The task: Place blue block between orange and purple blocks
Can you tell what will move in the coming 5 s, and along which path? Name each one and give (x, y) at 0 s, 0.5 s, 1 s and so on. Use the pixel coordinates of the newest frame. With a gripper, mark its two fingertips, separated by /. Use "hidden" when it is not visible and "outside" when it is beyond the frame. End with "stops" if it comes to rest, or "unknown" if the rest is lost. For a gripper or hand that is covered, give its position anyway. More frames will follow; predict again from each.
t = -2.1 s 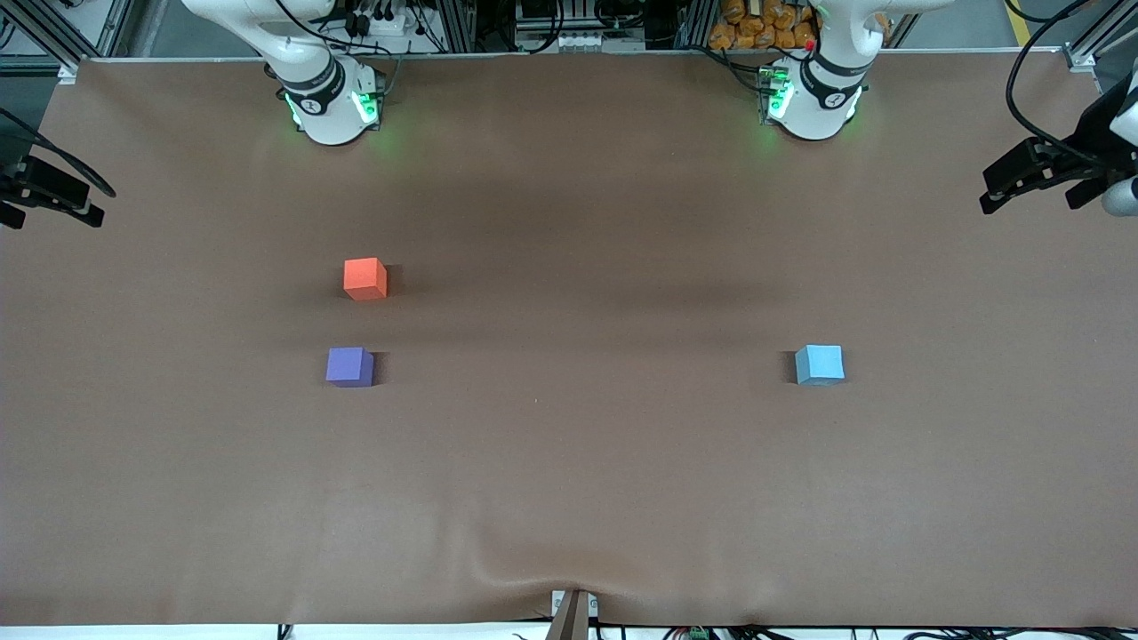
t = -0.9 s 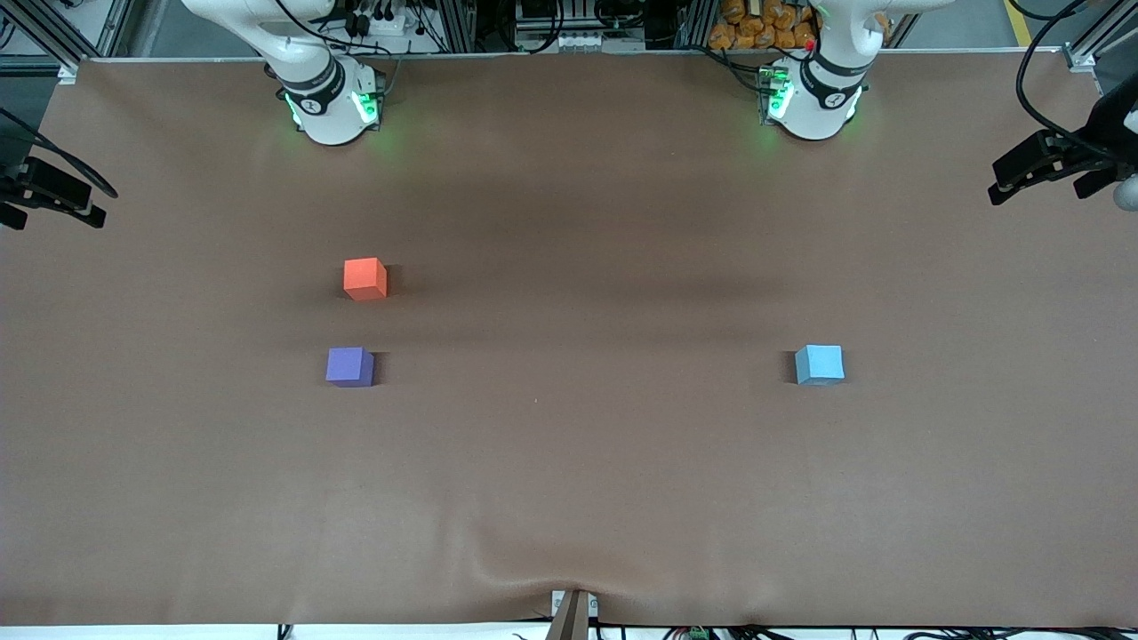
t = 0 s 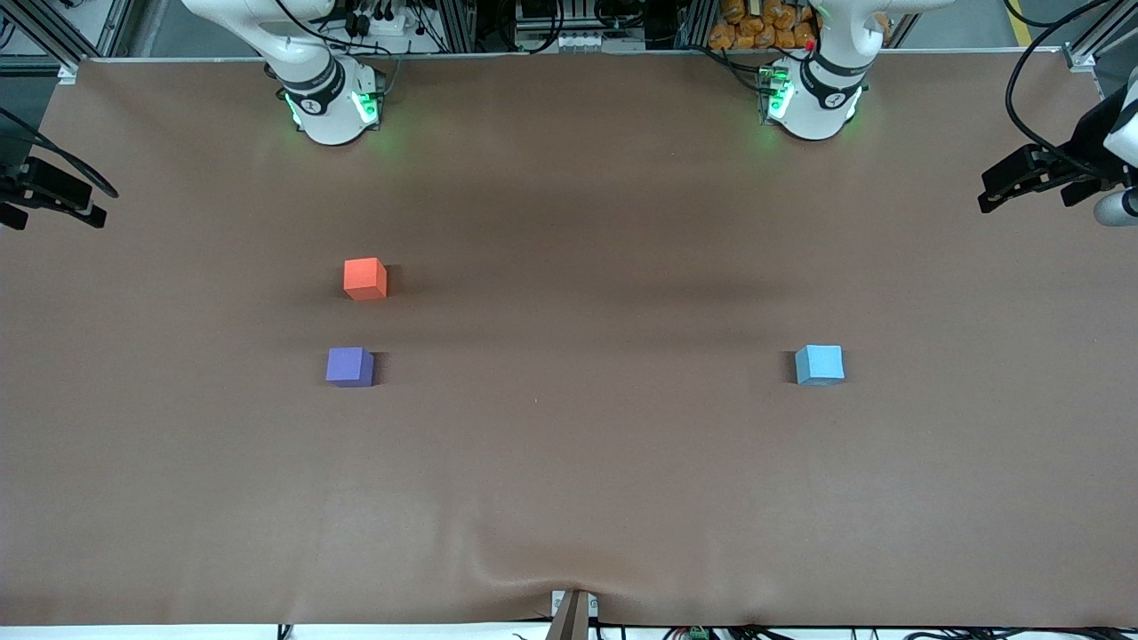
light blue block: (820, 364) (820, 364) (820, 364) (820, 364) (820, 364) (820, 364) (820, 364) (820, 364) (768, 364) (725, 364) hidden
robot's left gripper: (985, 206)/(1061, 199) (976, 236)/(1049, 228) (938, 285)/(1003, 278) (896, 333)/(953, 327) (847, 343)/(899, 341) (816, 352)/(865, 350) (806, 352)/(853, 351) (804, 358)/(841, 358) (779, 357)/(808, 359) (665, 335)/(695, 341) (569, 306)/(599, 309)

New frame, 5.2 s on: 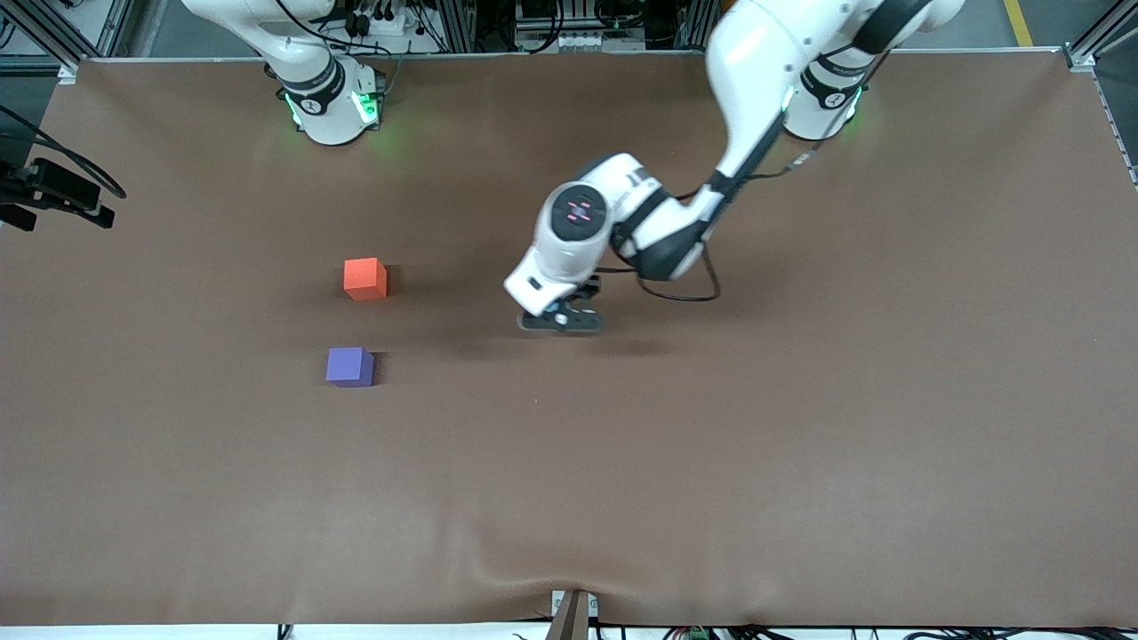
light blue block: hidden (498, 315) (495, 317) (491, 320) (491, 320) (491, 320) (491, 320) (484, 322) (435, 328) (386, 333) (345, 337)
robot's left gripper: (533, 298)/(563, 299) (485, 299)/(513, 300) (480, 297)/(529, 297) (638, 278)/(704, 265) (875, 275)/(951, 267) (966, 248)/(1041, 235) (970, 249)/(1044, 236) (972, 252)/(1045, 239) stops
robot's right gripper: (37, 224)/(110, 221) (45, 235)/(117, 231) (134, 285)/(203, 274) (283, 333)/(338, 317) (390, 363)/(439, 344) (467, 341)/(516, 335) (462, 316)/(507, 324) (465, 312)/(509, 322) (478, 316)/(506, 324) (420, 329)/(451, 331) (324, 334)/(353, 331)

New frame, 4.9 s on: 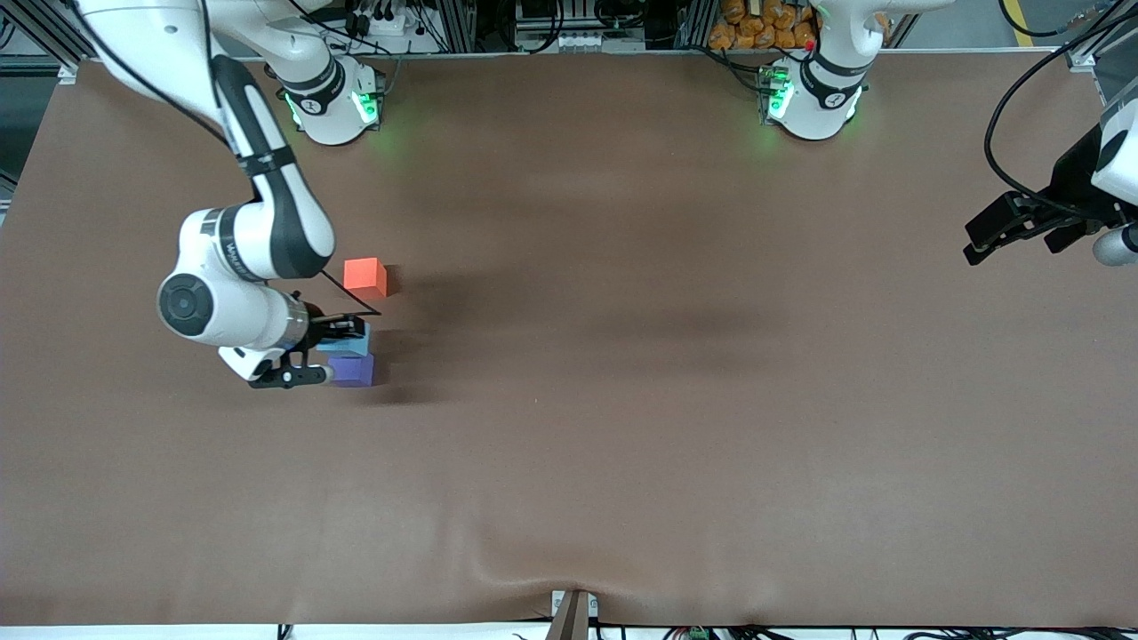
light blue block: (345, 338) (345, 334) (349, 328) (352, 324) (353, 321) stops
robot's left gripper: (972, 258)/(1047, 246) (973, 256)/(1049, 245) (975, 255)/(1051, 246) (981, 254)/(1059, 248) (990, 256)/(1069, 248) (990, 256)/(1068, 249) (985, 261)/(1063, 253) (985, 261)/(1063, 254) (983, 261)/(1061, 254) (970, 236)/(1047, 236) (978, 227)/(1058, 227)
robot's right gripper: (329, 336)/(358, 333) (331, 331)/(360, 326) (333, 325)/(362, 320) (336, 322)/(365, 317) (337, 317)/(366, 313) (342, 318)/(370, 313) (341, 319)/(376, 314) (326, 321)/(371, 313) (216, 319)/(269, 315) (97, 233)/(161, 229) (29, 199)/(104, 197)

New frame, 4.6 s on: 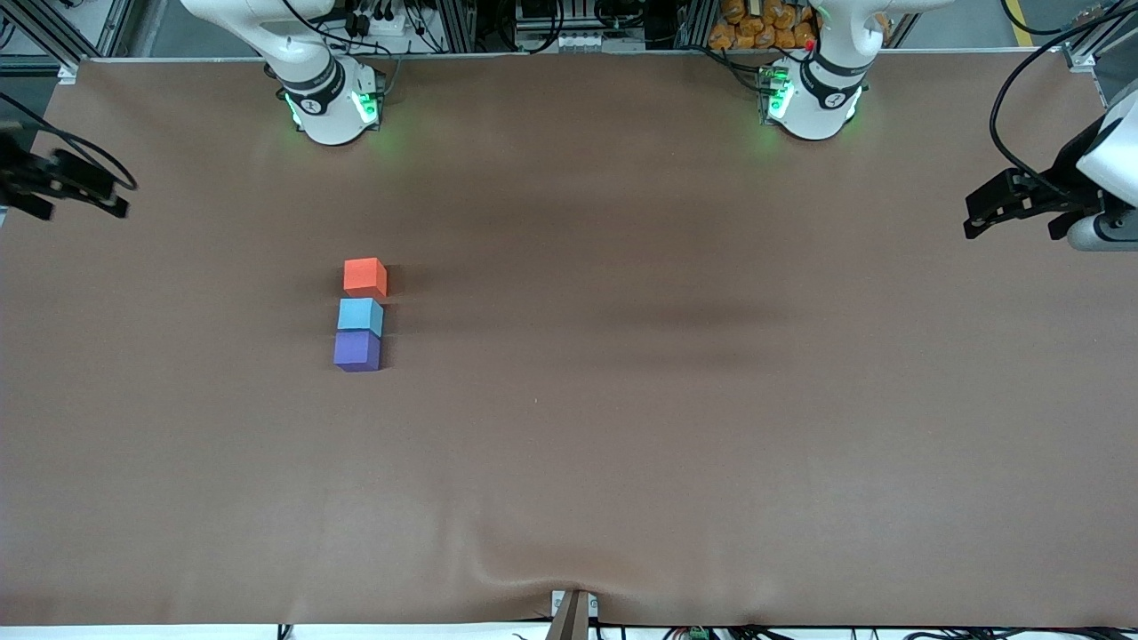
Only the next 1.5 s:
robot's right gripper: (60, 216)/(129, 214) (31, 201)/(105, 199) (25, 201)/(99, 200) (22, 201)/(95, 201)

